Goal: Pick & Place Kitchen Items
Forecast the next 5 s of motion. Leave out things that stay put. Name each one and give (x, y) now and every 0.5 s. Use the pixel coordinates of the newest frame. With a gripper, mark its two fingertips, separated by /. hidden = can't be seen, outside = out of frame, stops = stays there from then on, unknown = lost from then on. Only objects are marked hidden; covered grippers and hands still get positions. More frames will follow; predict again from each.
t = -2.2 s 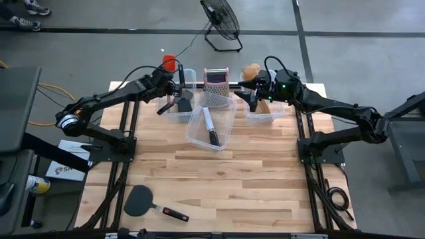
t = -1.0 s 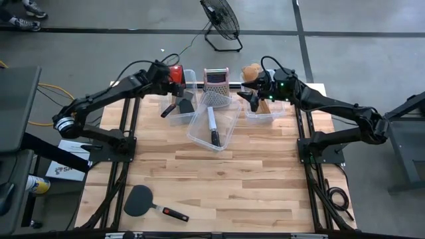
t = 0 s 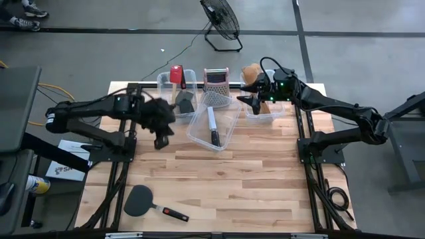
robot's left gripper: (174, 133)/(174, 133) (169, 152)/(169, 152) (169, 152)/(169, 152) (173, 155)/(173, 155) (171, 156)/(171, 156) (172, 156)/(172, 156) (171, 155)/(171, 155) (174, 156)/(174, 156) (175, 157)/(175, 157) (164, 180)/(164, 180) (160, 191)/(159, 193)
robot's right gripper: (237, 98)/(239, 90) (238, 110)/(239, 101) (249, 128)/(247, 119) (262, 133)/(260, 126) (265, 137)/(263, 130) (265, 135)/(263, 129) (267, 133)/(265, 127) (266, 135)/(265, 128) (266, 142)/(264, 135) stops

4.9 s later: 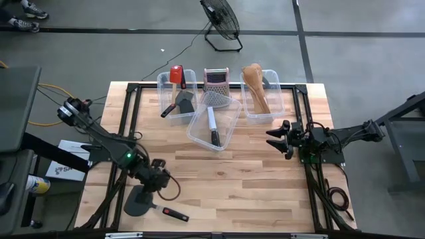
wide black turner: (152, 205) (152, 205) (152, 205) (152, 205) (152, 205) (152, 205) (157, 192) (167, 160) (173, 123) (182, 91) (184, 75)
robot's left gripper: (161, 190)/(160, 190) (159, 201)/(155, 209) (161, 202)/(155, 216) (162, 201)/(156, 216) (162, 200)/(159, 210) (162, 204)/(161, 207) (167, 198)/(166, 202) (173, 159)/(175, 162) (175, 113)/(178, 114) (181, 81)/(183, 82) (185, 64)/(187, 65)

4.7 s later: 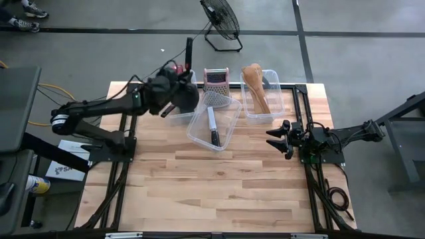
wide black turner: (187, 80) (182, 74) (179, 79) (180, 82) (180, 85) (179, 89) (179, 91) (179, 91) (178, 91) (176, 92) (174, 93)
red silicone spatula: (175, 85) (175, 85) (175, 85) (174, 85) (168, 86) (163, 86) (160, 87) stops
clear plastic container: (178, 97) (178, 97) (178, 97) (178, 97) (175, 98) (173, 99) (171, 99) stops
small black turner: (177, 104) (177, 104) (177, 104) (177, 104) hidden hidden hidden hidden (167, 106) stops
narrow black spatula: (185, 92) (185, 92) (185, 92) (185, 92) hidden hidden hidden hidden (177, 94) stops
robot's left gripper: (188, 71)/(191, 71) (182, 64)/(184, 64) (176, 71)/(178, 70) (178, 74)/(181, 73) (180, 78)/(182, 77) (178, 81)/(180, 80) (177, 85)/(180, 85) (176, 84)/(184, 85) (177, 84)/(182, 85) (183, 98)/(183, 98) (177, 104)/(177, 104)

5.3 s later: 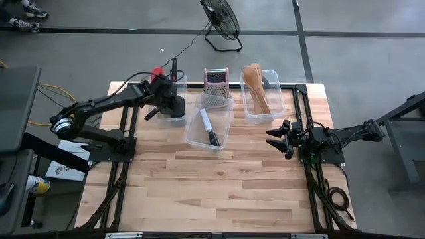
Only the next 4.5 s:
robot's left gripper: (178, 103)/(178, 103) (191, 95)/(191, 95) (208, 110)/(208, 110) (208, 119)/(208, 119) (183, 130)/(183, 130) (173, 137)/(173, 137) (172, 139)/(172, 139) (169, 138)/(169, 138) stops

